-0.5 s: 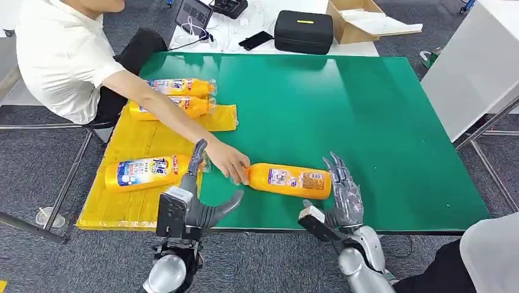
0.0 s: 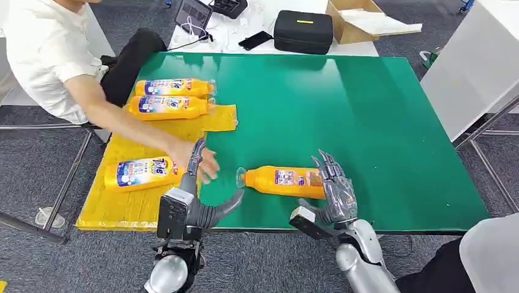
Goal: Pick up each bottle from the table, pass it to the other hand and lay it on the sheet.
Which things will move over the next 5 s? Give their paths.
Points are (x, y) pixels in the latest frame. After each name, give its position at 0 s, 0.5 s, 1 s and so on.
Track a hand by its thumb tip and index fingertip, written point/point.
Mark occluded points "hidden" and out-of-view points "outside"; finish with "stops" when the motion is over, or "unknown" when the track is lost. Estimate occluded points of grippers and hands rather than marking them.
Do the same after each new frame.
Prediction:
orange detergent bottle: (285, 181) (286, 176) (287, 170) (288, 169) (288, 168) (289, 168) (284, 166) (280, 165) (321, 131) (292, 137) (245, 163)
orange detergent bottle: (154, 172) (159, 150) (163, 129) stops
left robot hand: (242, 191)/(203, 140) (247, 192)/(210, 140) (252, 193)/(218, 140) (253, 193)/(219, 139) (253, 192)/(219, 138) (254, 191)/(220, 138) (253, 192)/(218, 140) (251, 193)/(217, 142) (238, 214)/(208, 164) (236, 209)/(208, 159) (235, 201)/(202, 151)
right robot hand: (301, 200)/(314, 157) (300, 194)/(311, 156) (300, 189)/(308, 155) (302, 187)/(310, 156) (304, 185)/(312, 158) (306, 183)/(315, 159) (306, 186)/(311, 160) (307, 189)/(308, 160) (319, 172)/(348, 140) (298, 180)/(323, 142) (265, 199)/(278, 155)
human hand on the left: (215, 154)/(217, 172) (204, 138)/(201, 153) (193, 123)/(186, 134) (189, 99)/(186, 109) (184, 76)/(186, 83) (180, 52)/(187, 57) (181, 50)/(188, 56) stops

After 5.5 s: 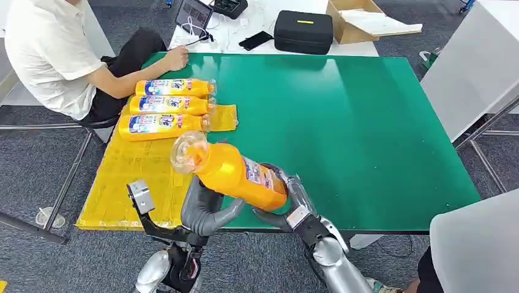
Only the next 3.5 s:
orange detergent bottle: (233, 172) (240, 173) (246, 173) (246, 173) (237, 167) (230, 158) (189, 155) (182, 151)
left robot hand: (242, 200)/(207, 157) (255, 204)/(219, 163) (265, 206)/(230, 167) (268, 200)/(235, 166) (259, 193)/(229, 161) (252, 185)/(220, 154) (212, 176)/(173, 151) (189, 174)/(161, 142)
right robot hand: (255, 210)/(264, 164) (258, 216)/(266, 172) (261, 221)/(268, 177) (263, 216)/(271, 174) (257, 211)/(266, 168) (249, 227)/(262, 172) (294, 198)/(332, 154) (354, 174)/(417, 149)

